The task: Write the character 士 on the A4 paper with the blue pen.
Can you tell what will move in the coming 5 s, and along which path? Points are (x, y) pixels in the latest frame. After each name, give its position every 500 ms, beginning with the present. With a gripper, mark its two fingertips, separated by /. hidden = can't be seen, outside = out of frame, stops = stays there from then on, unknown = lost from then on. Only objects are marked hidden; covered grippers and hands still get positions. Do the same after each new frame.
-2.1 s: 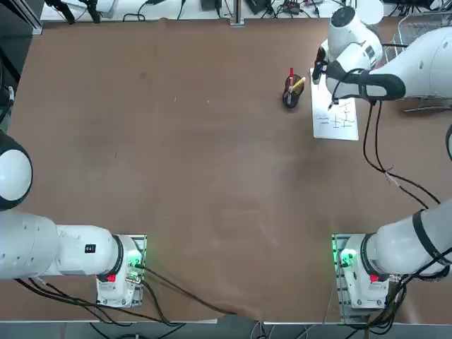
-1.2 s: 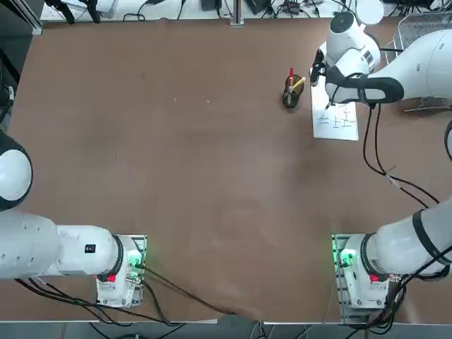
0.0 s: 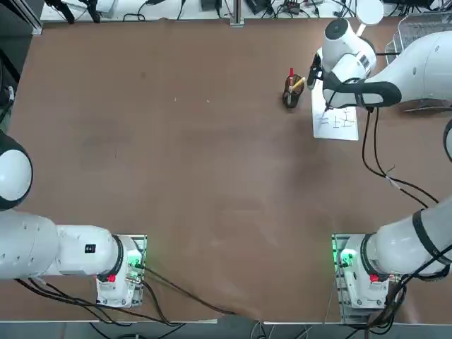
blue pen: hidden hidden hidden hidden hidden hidden hidden (331, 58) (319, 59) (308, 68) (302, 76)
right gripper: (328, 95)/(333, 96) (326, 97)/(330, 98) (325, 99)/(329, 100) (324, 99)/(329, 101) (325, 98)/(329, 100) (326, 86)/(330, 87) (327, 73)/(331, 75) (329, 60)/(333, 62) (316, 61)/(320, 64) (306, 69)/(309, 71) (300, 76)/(304, 79)

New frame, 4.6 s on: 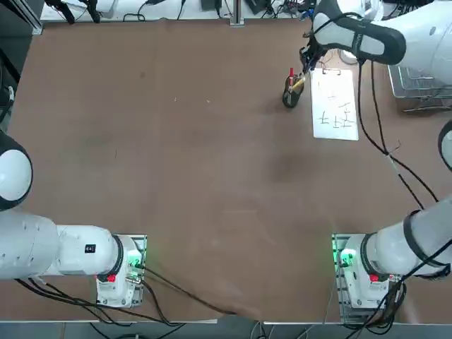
blue pen: (305, 70) (301, 78) (298, 85) (297, 86) (297, 85) (296, 87) (294, 91) stops
right gripper: (303, 71)/(307, 73) (299, 78)/(303, 80) (296, 85)/(300, 87) (295, 86)/(299, 88) (295, 85)/(299, 87) (294, 87)/(298, 89) (292, 89)/(299, 92) (290, 84)/(299, 88) (300, 73)/(316, 69) (321, 55)/(342, 49) (346, 38)/(368, 36)

